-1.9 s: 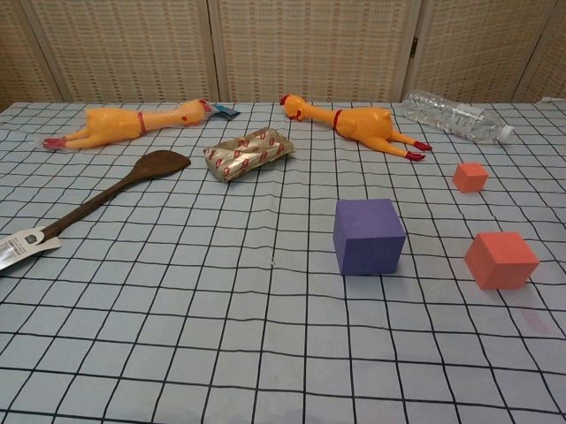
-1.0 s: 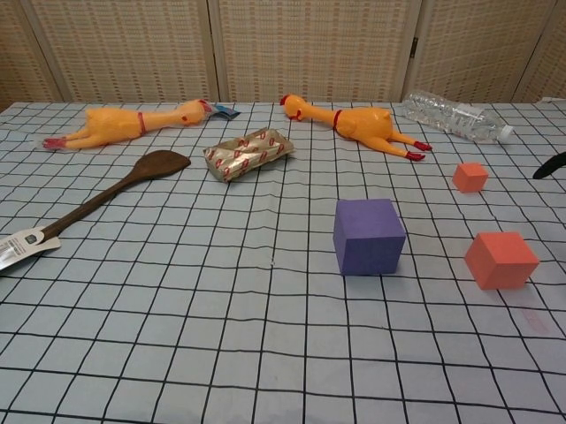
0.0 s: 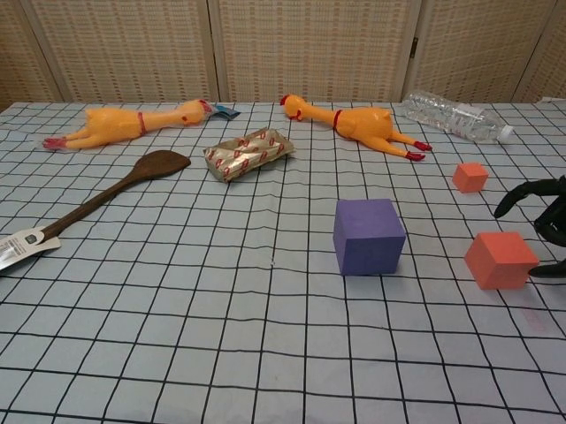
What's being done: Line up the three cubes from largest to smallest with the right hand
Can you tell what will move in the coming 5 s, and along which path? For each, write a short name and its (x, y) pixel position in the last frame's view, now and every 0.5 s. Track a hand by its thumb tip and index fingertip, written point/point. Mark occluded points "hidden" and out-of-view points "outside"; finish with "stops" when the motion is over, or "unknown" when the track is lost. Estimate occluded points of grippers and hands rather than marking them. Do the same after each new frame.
medium orange cube: (501, 261) (501, 261) (503, 257) (481, 239) (453, 230) (435, 230) (431, 233) (428, 236) (423, 238) stops
right robot hand: (529, 273)/(495, 216) (513, 271)/(489, 226) (507, 267)/(493, 227) (483, 249)/(475, 210) (456, 240)/(449, 202) (437, 239)/(430, 202) (432, 242)/(424, 206) (428, 245)/(421, 209) (422, 246)/(415, 211) (417, 248)/(411, 213) (419, 251)/(404, 207)

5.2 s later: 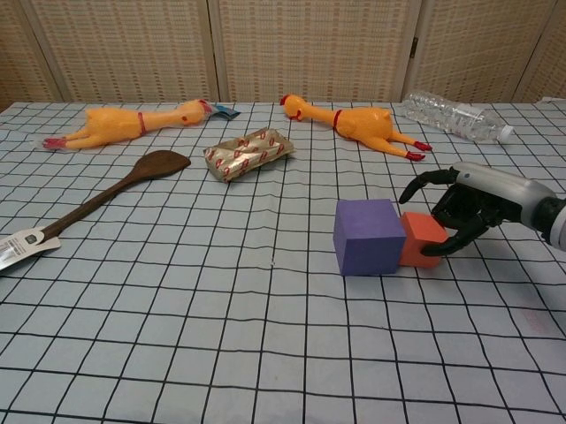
medium orange cube: (422, 239) (424, 240) (423, 240) (424, 243) (417, 246) (417, 246) (417, 246) (416, 246) (411, 249) stops
right robot hand: (421, 252)/(400, 202) (425, 255)/(399, 178) (424, 255)/(399, 171) (434, 258)/(404, 176) (451, 249)/(417, 175) (477, 237)/(443, 203) (479, 243)/(455, 261) (466, 257)/(444, 280) (460, 262)/(435, 284) (461, 259)/(434, 280) (470, 251)/(442, 266)

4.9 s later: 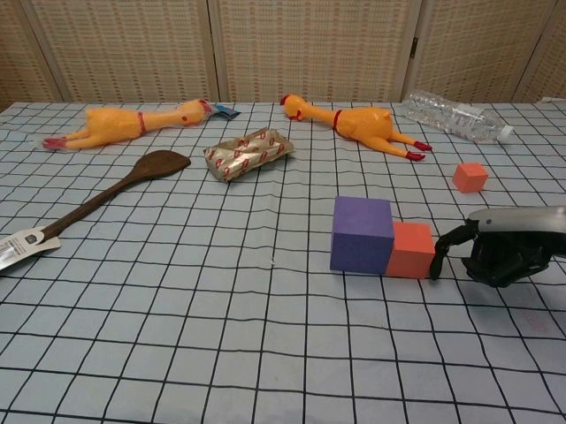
small orange cube: (471, 178) (471, 178) (471, 178) (471, 178) (471, 178) (470, 178) (466, 178) (449, 191) (458, 224) (450, 239) (447, 246)
right robot hand: (462, 259)/(434, 279) (504, 221)/(473, 215) (506, 167)/(492, 115) (481, 171)/(472, 132) (485, 182)/(480, 153) (472, 185)/(471, 164) (465, 184)/(470, 163) (449, 199)/(451, 174) (460, 233)/(457, 206) (448, 247)/(447, 220) (446, 254)/(443, 226)

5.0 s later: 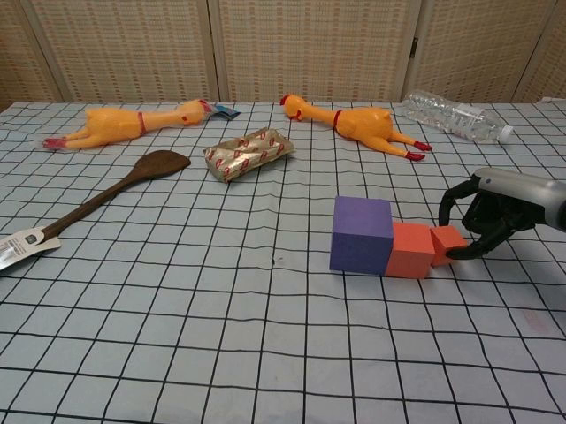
right robot hand: (446, 254)/(443, 226) (448, 259)/(446, 231) (448, 263)/(445, 234) (449, 266)/(438, 232) (463, 265)/(434, 223) (496, 239)/(461, 219) (509, 227)/(464, 221) (527, 229)/(482, 231) (529, 235)/(485, 243) (514, 240)/(471, 251) (509, 244)/(466, 255)

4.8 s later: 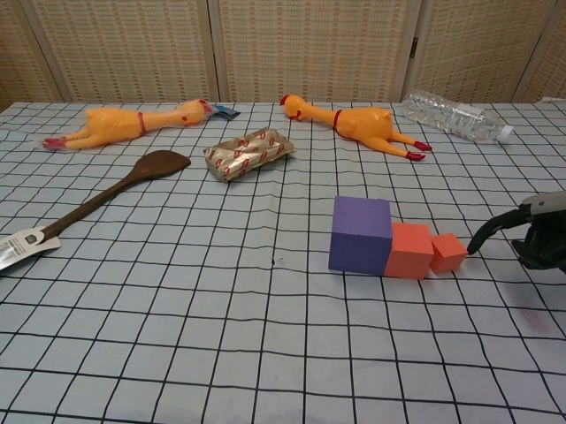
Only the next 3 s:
right robot hand: (512, 242)/(469, 254) (505, 246)/(463, 258) (502, 247)/(460, 259) stops

